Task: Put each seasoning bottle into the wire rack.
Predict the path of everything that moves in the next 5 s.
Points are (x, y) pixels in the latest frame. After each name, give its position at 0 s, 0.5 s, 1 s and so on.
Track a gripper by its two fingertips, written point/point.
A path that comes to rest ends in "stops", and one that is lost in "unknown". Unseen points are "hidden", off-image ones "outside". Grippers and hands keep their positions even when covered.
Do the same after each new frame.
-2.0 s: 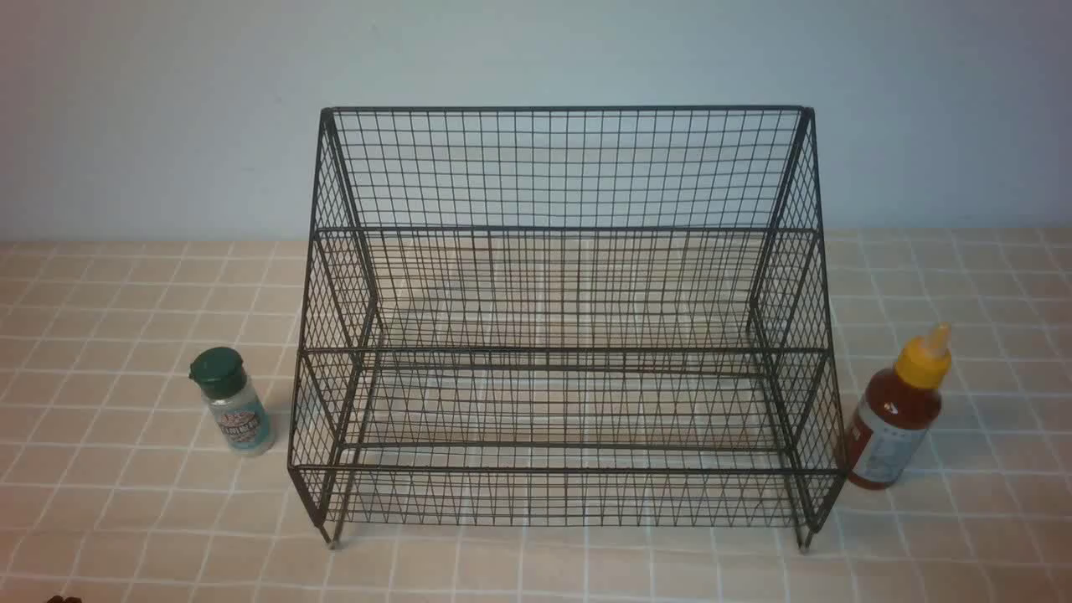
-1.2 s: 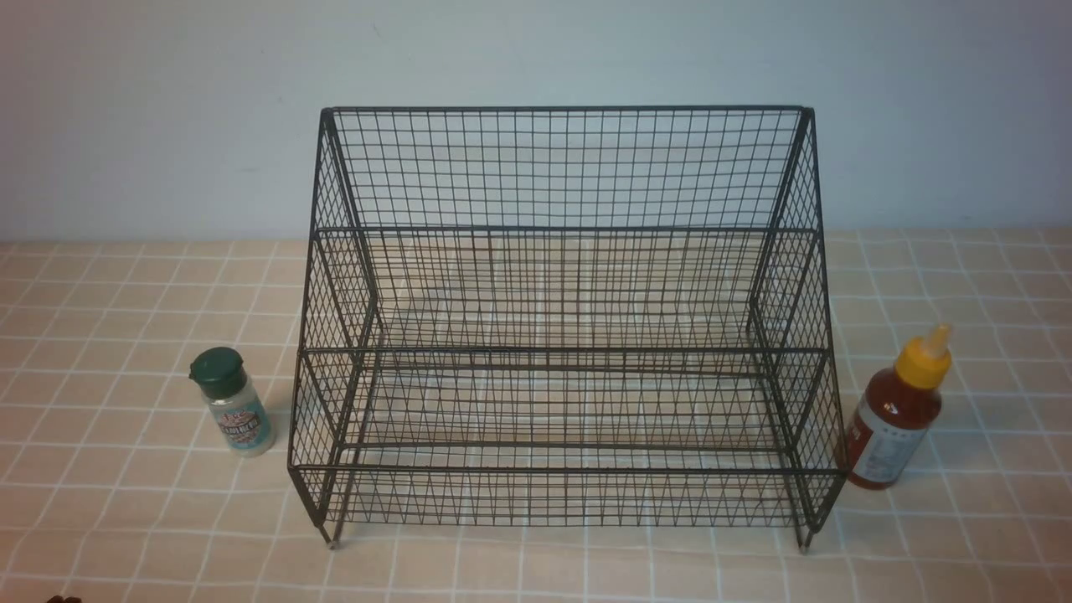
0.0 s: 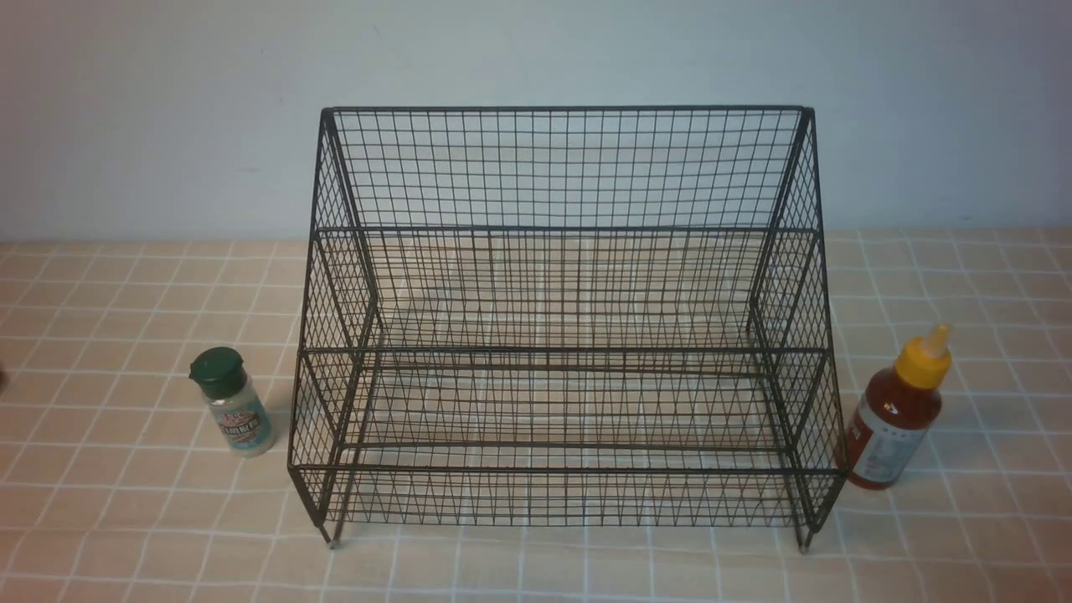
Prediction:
small shaker bottle with green cap: (233, 402) (233, 402) (233, 402) (233, 402) (233, 402) (217, 371) (186, 268) (345, 385) (374, 422) (385, 437) (390, 437)
robot's left gripper: outside (68, 384)/(68, 384) (124, 288)/(125, 288) (154, 352)/(204, 351) (189, 360)/(265, 371) (205, 375)/(244, 381) (105, 166)/(162, 171) (312, 325)/(364, 342) (366, 393)/(412, 408) (365, 400)/(424, 422) (292, 243)/(311, 248)

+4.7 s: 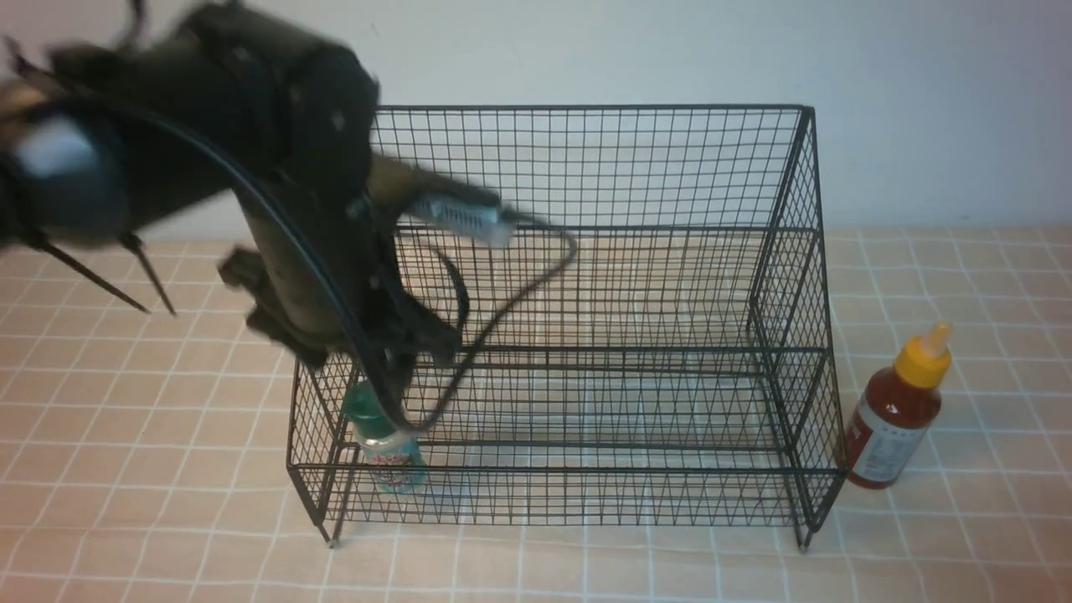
robot's left gripper: (334, 364)/(397, 391) (225, 172)/(225, 172) outside outside outside stops
robot's right gripper: outside outside outside outside outside outside outside outside outside (1053, 338)/(1058, 339) (917, 346)/(997, 353)

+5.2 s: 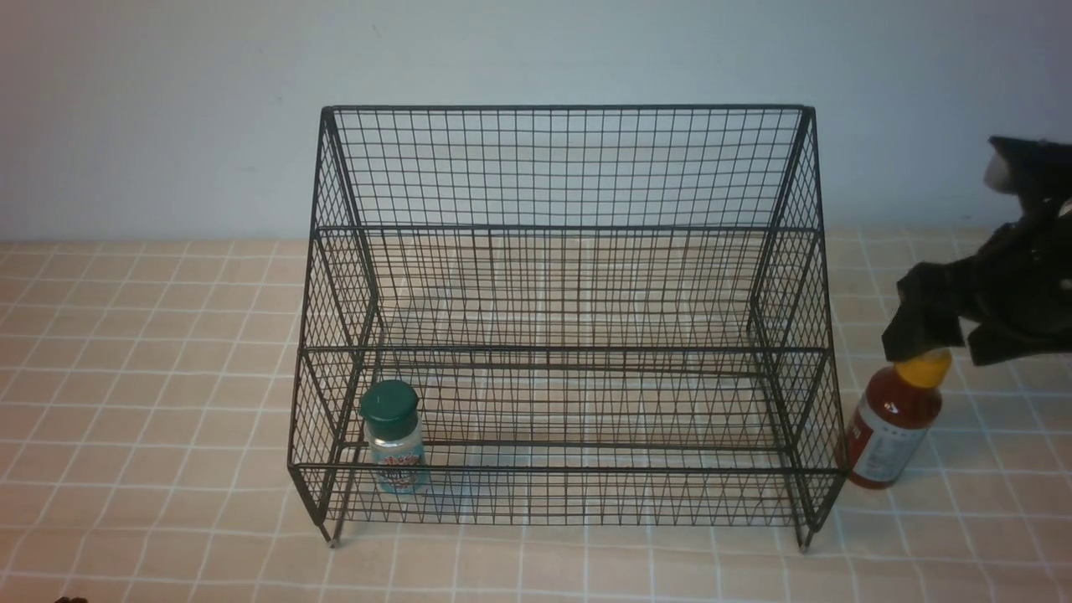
red sauce bottle with yellow cap: (896, 414) (936, 389) (852, 307) (767, 224) (715, 298) (700, 334) (685, 343) stops
robot's right gripper: (900, 354)/(976, 360) (940, 355)/(984, 356) (900, 206)/(947, 199) (772, 179)/(819, 165) (702, 273)/(741, 260) (683, 303)/(725, 289) (723, 263)/(789, 240) outside outside outside outside

